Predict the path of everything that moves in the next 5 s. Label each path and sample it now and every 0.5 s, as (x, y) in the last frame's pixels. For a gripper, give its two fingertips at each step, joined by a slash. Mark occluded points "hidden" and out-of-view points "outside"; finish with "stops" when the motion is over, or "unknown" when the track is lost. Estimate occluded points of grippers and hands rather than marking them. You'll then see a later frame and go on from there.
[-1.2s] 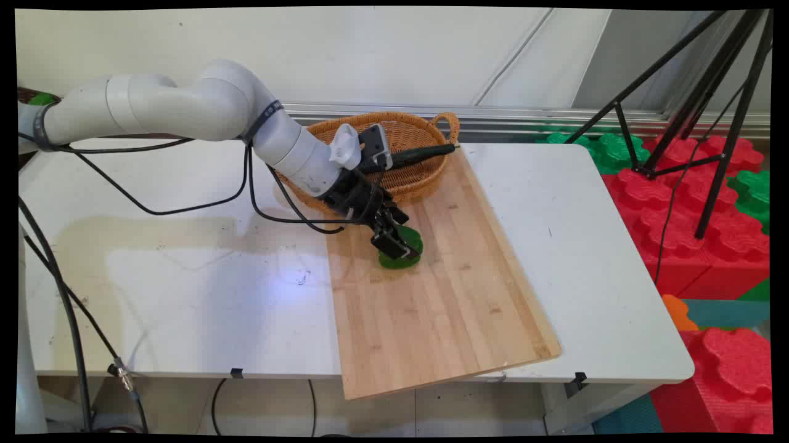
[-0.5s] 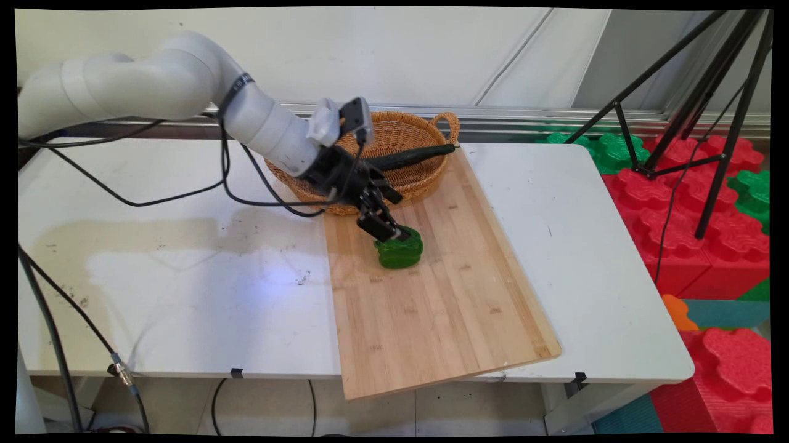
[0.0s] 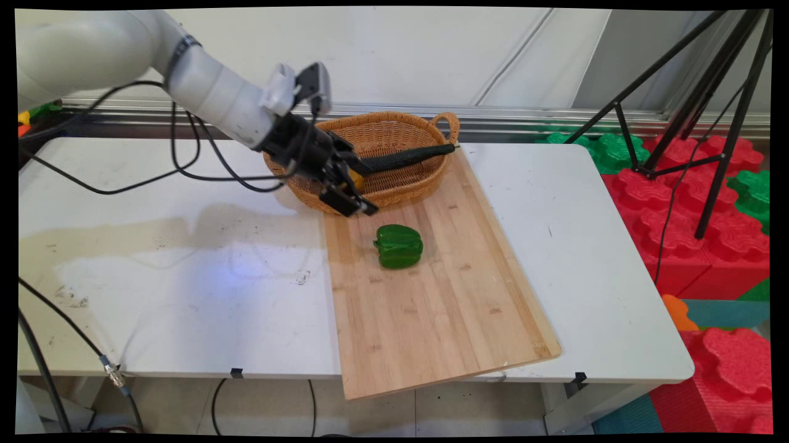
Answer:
dark green cucumber: (377, 162) (377, 162) (377, 162) (377, 162) (377, 162) (378, 160) (378, 158) (378, 153) (376, 143) (368, 125) (362, 122)
black robot gripper: (369, 213)/(367, 172) (344, 174)/(343, 135) (351, 147)/(344, 112) (368, 147)/(360, 114) (375, 164)/(369, 135) (380, 165)/(375, 141) (384, 166)/(380, 147) (387, 163)/(383, 148) (386, 151)/(382, 137) (378, 135)/(374, 119) (370, 134)/(367, 117)

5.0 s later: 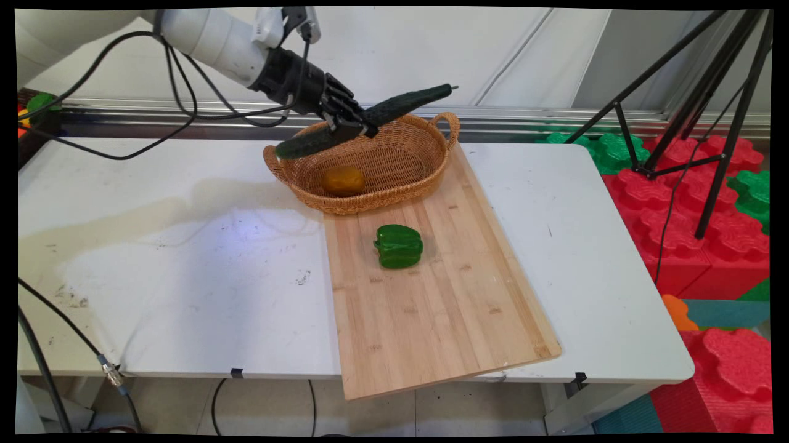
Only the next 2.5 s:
dark green cucumber: (362, 122) (360, 150) (371, 194) (390, 234) (410, 258) (424, 268)
black robot gripper: (370, 134)/(367, 117) (368, 163)/(366, 145) (376, 209)/(377, 189) (398, 249)/(399, 230) (419, 274)/(418, 255) (432, 284)/(431, 263)

